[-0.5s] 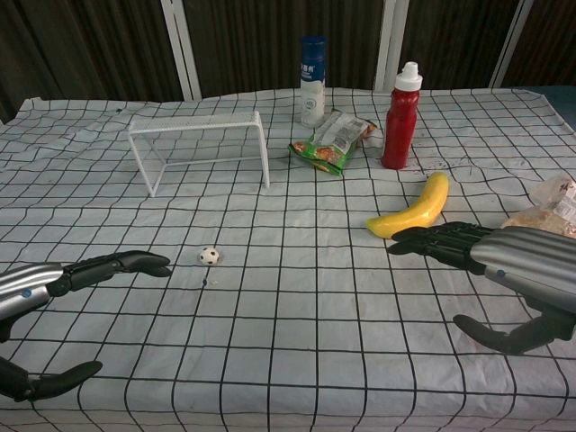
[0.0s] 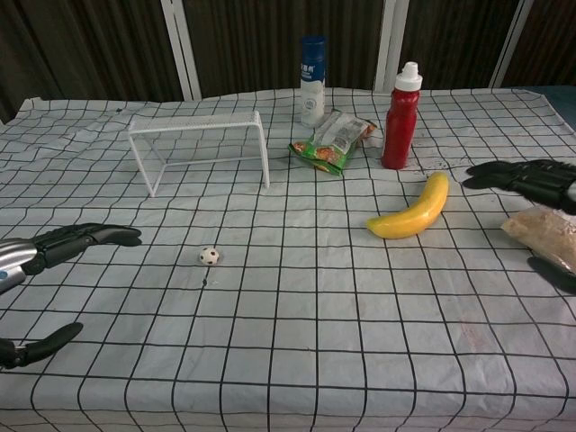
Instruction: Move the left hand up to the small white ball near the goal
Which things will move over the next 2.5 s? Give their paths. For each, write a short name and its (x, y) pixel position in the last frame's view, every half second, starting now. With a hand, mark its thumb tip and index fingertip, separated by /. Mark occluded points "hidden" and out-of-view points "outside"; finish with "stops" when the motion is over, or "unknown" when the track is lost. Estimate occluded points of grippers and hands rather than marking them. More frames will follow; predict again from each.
small white soccer ball: (209, 257) (209, 257) (209, 257) (212, 250) (230, 210) (256, 158)
left hand: (82, 326)/(141, 242) (158, 308)/(172, 328) (197, 279)/(207, 298) (194, 260)/(206, 267) (182, 215)/(201, 164) (141, 115)/(140, 22)

